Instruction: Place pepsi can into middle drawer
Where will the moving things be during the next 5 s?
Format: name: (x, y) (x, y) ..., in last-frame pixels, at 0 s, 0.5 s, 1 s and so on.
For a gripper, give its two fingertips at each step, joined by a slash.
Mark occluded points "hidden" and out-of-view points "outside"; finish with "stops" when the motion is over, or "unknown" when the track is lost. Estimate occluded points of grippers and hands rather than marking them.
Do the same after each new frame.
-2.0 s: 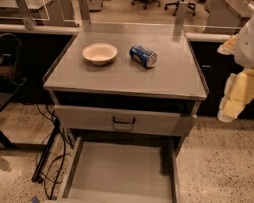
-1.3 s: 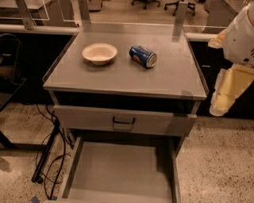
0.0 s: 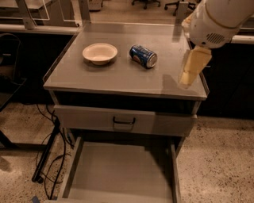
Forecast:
gripper with yellow padded fingers: (183, 86)/(183, 24) (170, 75)/(179, 22) (164, 69)/(176, 24) (159, 65)/(172, 25) (153, 63)/(169, 27) (147, 61)/(166, 28) (140, 61)/(160, 32) (137, 64)/(157, 36) (135, 67)/(154, 40) (135, 69)/(153, 43) (137, 66)/(151, 47)

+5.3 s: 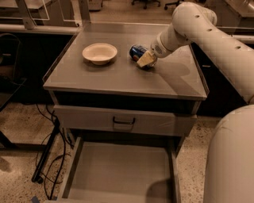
blue pepsi can: (143, 56) (143, 57) (144, 57) (150, 54) (157, 53) (161, 56) (161, 59) (158, 76) (158, 90) (160, 103) (162, 116)
gripper with yellow padded fingers: (139, 65)/(150, 50) (140, 64)/(150, 50) (141, 64)/(151, 50) (147, 62)/(157, 48) (154, 63)/(164, 47) (158, 67)/(168, 49) (158, 69)/(168, 52) (155, 87)/(166, 68) (156, 102)/(166, 83) (158, 115)/(168, 96) (160, 129)/(170, 109)

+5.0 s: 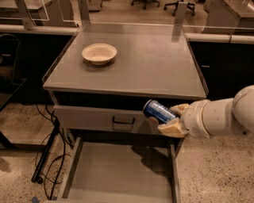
blue pepsi can: (162, 116) (151, 137) (143, 157) (141, 157) (136, 159) (133, 161) (133, 161) (134, 163) (134, 164) (135, 165) (136, 166)
gripper with yellow padded fingers: (160, 129)/(170, 109) (149, 150)/(159, 130) (141, 169)/(151, 151) (139, 169)/(148, 151) (134, 170)/(143, 153) (131, 172)/(141, 155) (130, 172)/(140, 156) (131, 172)/(141, 158) (132, 173)/(141, 159) (133, 174)/(143, 160) (132, 175)/(143, 160)

